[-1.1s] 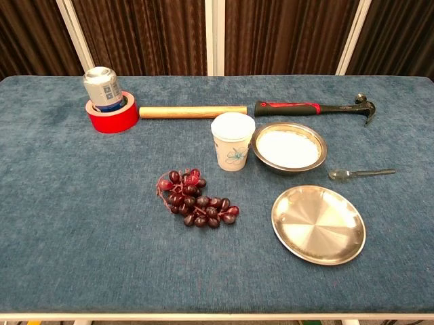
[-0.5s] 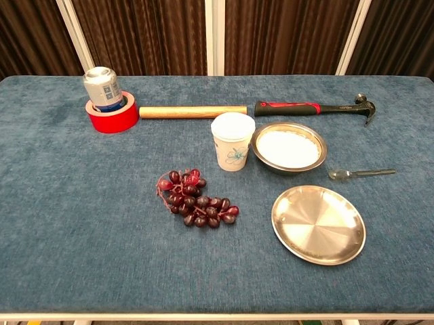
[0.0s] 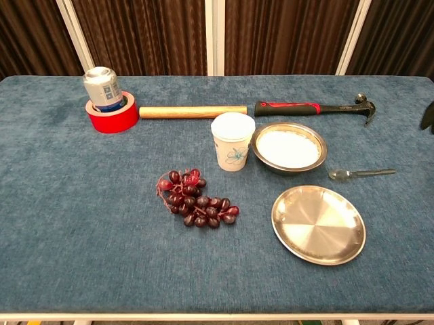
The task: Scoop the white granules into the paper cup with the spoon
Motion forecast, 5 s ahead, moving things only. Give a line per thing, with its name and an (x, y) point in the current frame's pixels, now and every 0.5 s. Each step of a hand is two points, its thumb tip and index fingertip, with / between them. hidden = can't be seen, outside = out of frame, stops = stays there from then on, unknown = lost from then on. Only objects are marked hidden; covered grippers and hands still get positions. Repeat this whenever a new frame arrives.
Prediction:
clear plastic spoon: (358, 174) (358, 174) (358, 174) (359, 174) (361, 171) (366, 165) (351, 137) (316, 139) (296, 142) (302, 133) (303, 116)
five-fingered robot hand: (433, 161)/(432, 133) (391, 175)/(376, 161) (376, 178)/(365, 167) (370, 178)/(361, 169) (371, 175)/(365, 168) (376, 169)/(372, 162) (361, 137)/(354, 133) (328, 131)/(321, 128) (308, 133)/(301, 131) (317, 129)/(311, 125) (317, 116)/(312, 110)

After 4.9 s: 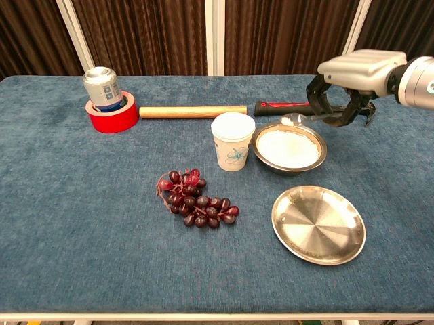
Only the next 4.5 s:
clear plastic spoon: (309, 118) (279, 104) (252, 105) (243, 100) (243, 101) (248, 101) (286, 108) (321, 159) (319, 217) (316, 217)
five-fingered robot hand: (323, 120)/(319, 114) (293, 102)/(286, 97) (267, 95)/(259, 92) (255, 84)/(245, 85) (253, 88)/(244, 88) (259, 90)/(251, 89) (299, 104)/(291, 99) (334, 160)/(326, 152) (347, 203)/(336, 191) (411, 159)/(390, 125)

